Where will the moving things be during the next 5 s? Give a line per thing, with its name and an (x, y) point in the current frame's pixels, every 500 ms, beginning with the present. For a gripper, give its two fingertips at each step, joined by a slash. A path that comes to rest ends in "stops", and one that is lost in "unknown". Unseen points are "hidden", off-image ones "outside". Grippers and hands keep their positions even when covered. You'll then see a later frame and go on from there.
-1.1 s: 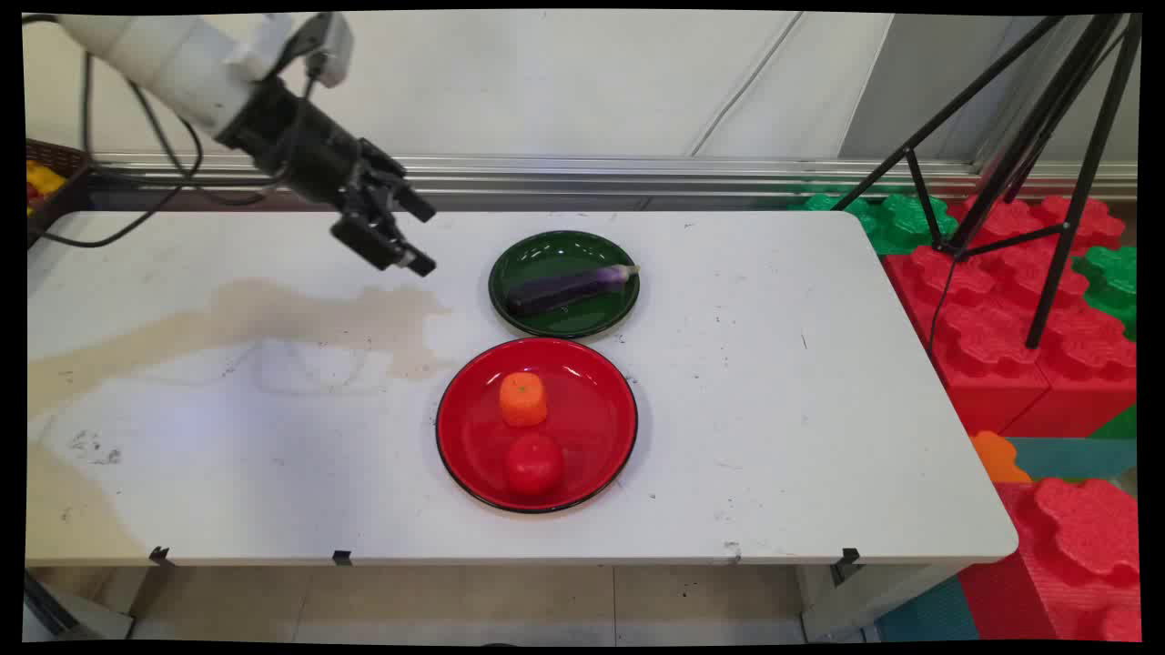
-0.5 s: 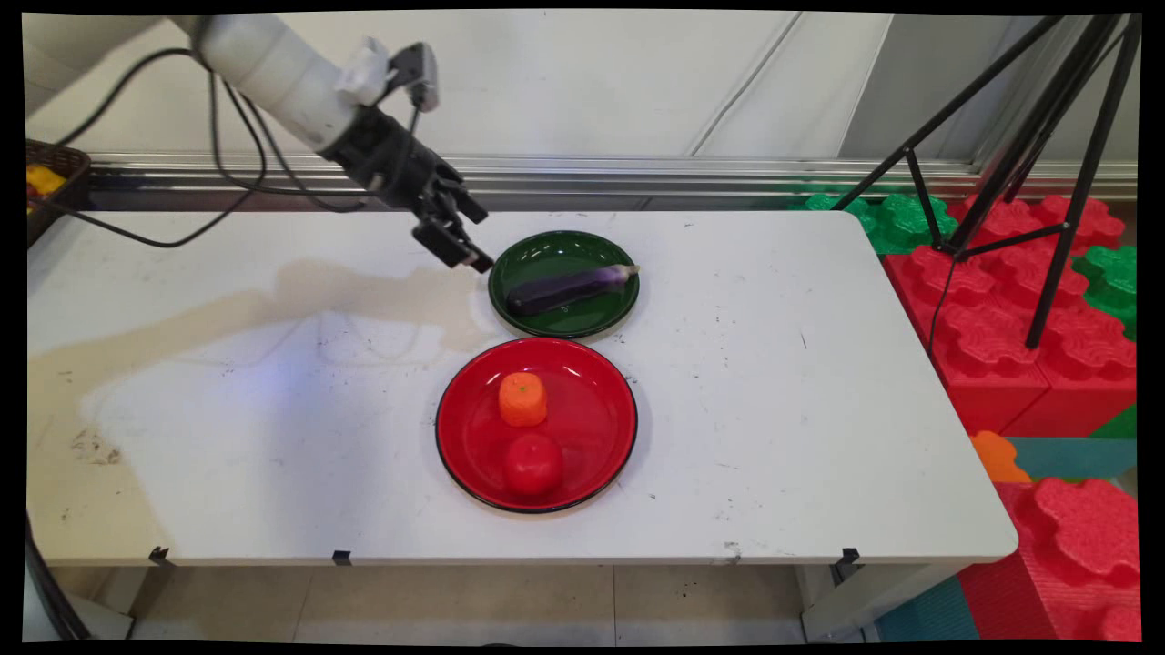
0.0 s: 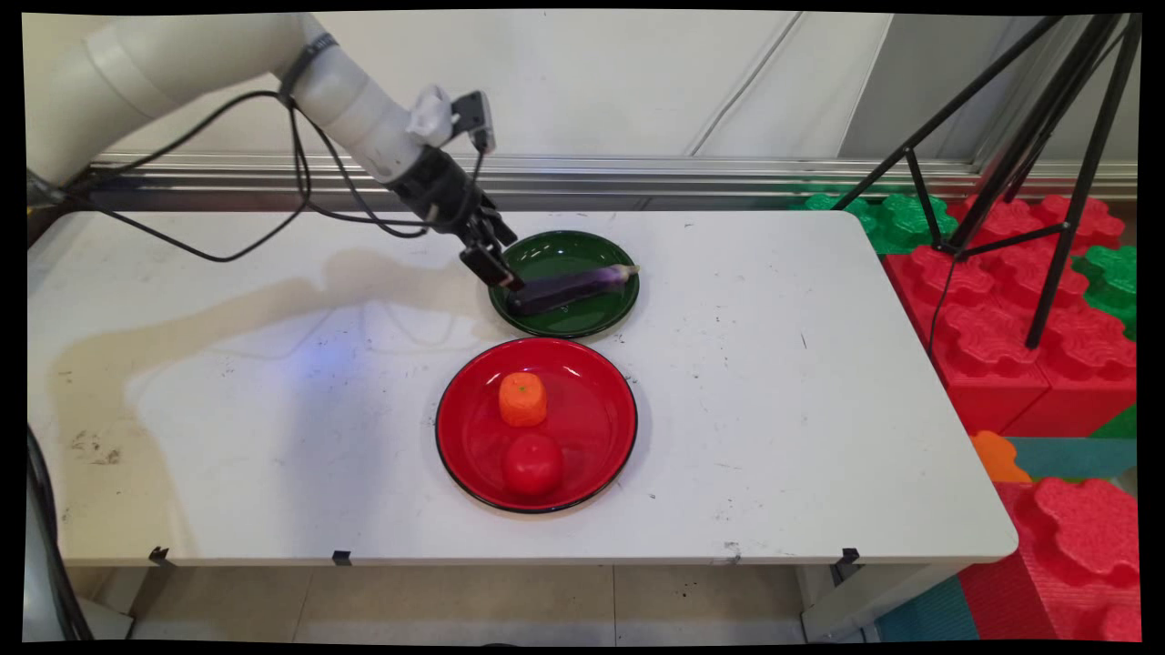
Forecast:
purple eggplant: (568, 287) (568, 287) (568, 287) (566, 284) (559, 270) (551, 255) (532, 241) (497, 228) (442, 228) (397, 244) (375, 263)
black robot gripper: (517, 289)/(513, 240) (525, 295)/(522, 253) (534, 301)/(530, 265) (539, 303)/(535, 272) (531, 288)/(528, 258) (523, 273)/(520, 245) (504, 259)/(500, 232) (466, 246)/(463, 219) (410, 247)/(409, 219) (366, 260)/(366, 232) (345, 278)/(345, 250)

